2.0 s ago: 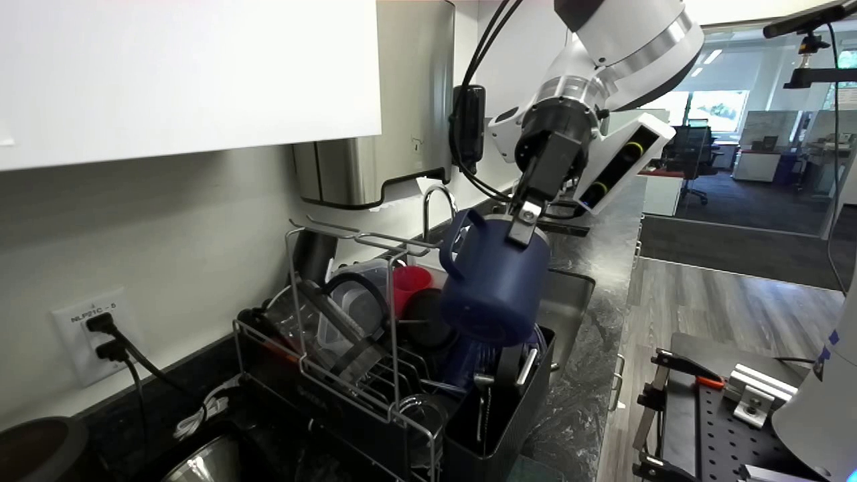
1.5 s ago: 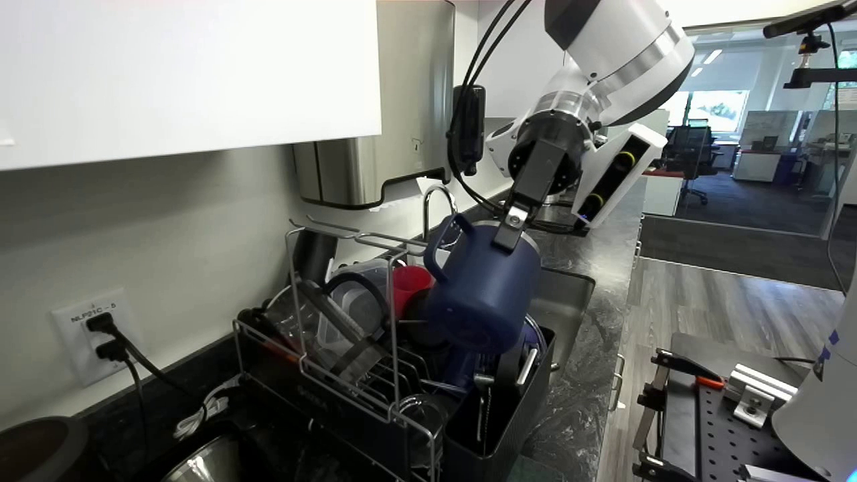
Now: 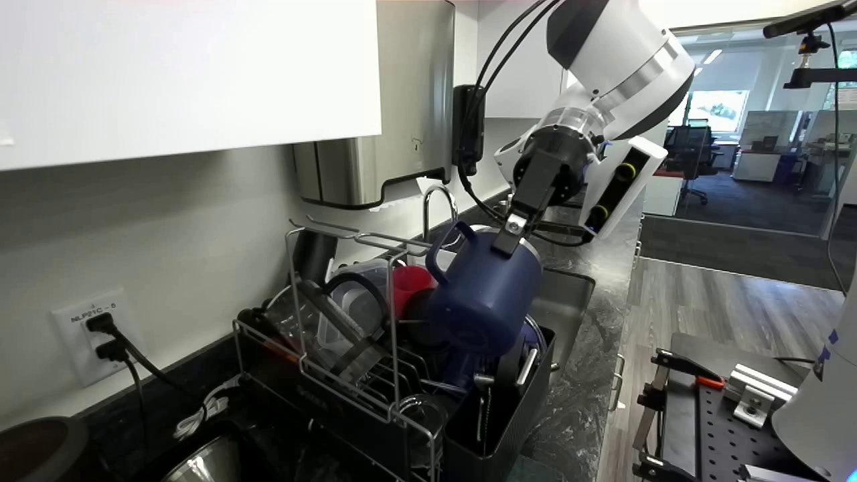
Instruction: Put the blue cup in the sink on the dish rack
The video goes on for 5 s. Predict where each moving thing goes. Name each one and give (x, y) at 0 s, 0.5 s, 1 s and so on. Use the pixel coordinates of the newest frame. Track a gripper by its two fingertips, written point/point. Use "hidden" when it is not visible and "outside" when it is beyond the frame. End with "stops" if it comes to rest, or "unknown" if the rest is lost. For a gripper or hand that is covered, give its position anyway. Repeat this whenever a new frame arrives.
blue mug: (483, 289) (478, 288) (473, 285) (470, 288) (466, 289) (463, 288) (460, 287) (460, 288) (460, 290) stops
gripper: (499, 262)/(500, 258) (496, 262)/(497, 259) (489, 254)/(490, 250) (487, 263)/(488, 260) (481, 265)/(482, 262) (476, 260)/(477, 256) (473, 258)/(474, 254) (472, 258)/(473, 254) (474, 258)/(475, 254) stops

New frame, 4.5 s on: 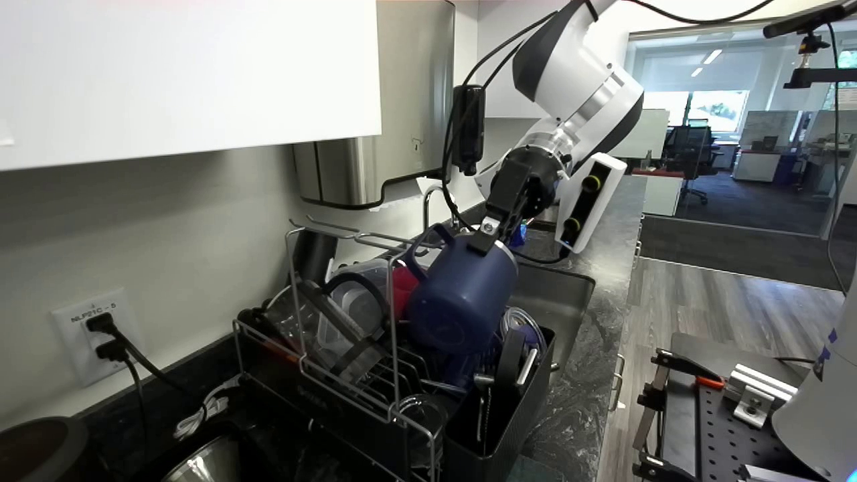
gripper: (476, 261)/(477, 257) (477, 264)/(478, 260) (475, 270)/(481, 248) (474, 273)/(489, 219) (475, 271)/(491, 212) (480, 263)/(495, 210) (490, 262)/(506, 214) (487, 241)/(503, 197) (484, 213)/(497, 174) (486, 199)/(493, 170) (499, 193)/(503, 172)

